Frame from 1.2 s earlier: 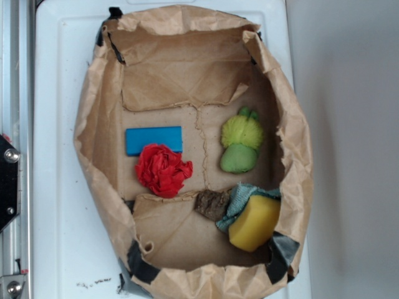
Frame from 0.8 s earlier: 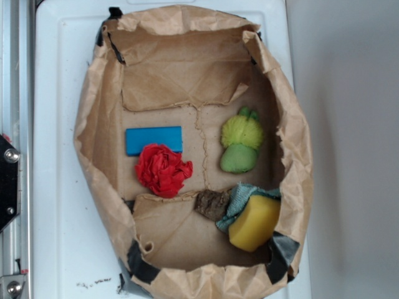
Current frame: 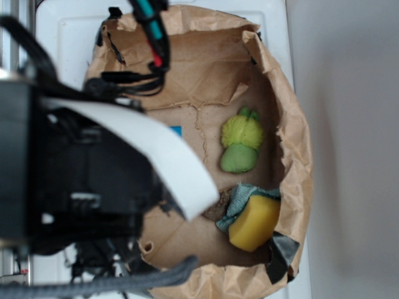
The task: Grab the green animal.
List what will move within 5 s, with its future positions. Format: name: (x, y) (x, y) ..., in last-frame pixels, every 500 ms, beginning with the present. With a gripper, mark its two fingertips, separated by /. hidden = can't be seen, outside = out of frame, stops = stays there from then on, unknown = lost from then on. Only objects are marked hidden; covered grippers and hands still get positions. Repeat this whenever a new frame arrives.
green plush animal: (241, 141) hidden hidden hidden hidden (241, 141) (241, 141) (241, 141) (241, 141) (243, 142) (249, 144)
black robot gripper: (106, 230)/(118, 125) (174, 212)/(189, 114) (210, 196)/(232, 108) (220, 185)/(249, 104) (217, 177)/(256, 105) (214, 168)/(262, 109) (209, 166)/(261, 110) (206, 171)/(263, 118) (208, 170)/(265, 116) (219, 163)/(269, 116) (231, 159)/(271, 123)

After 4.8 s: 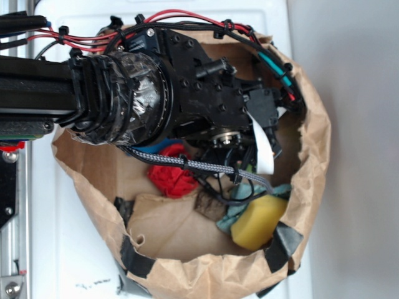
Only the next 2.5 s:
green plush animal: (246, 143) (254, 145) (255, 140) (241, 131) (227, 121) (216, 113)
black robot gripper: (226, 160)/(271, 120) (239, 157)/(272, 127) (242, 152)/(266, 127) (228, 144)/(250, 116) (214, 137)/(234, 105) (203, 131)/(221, 97)

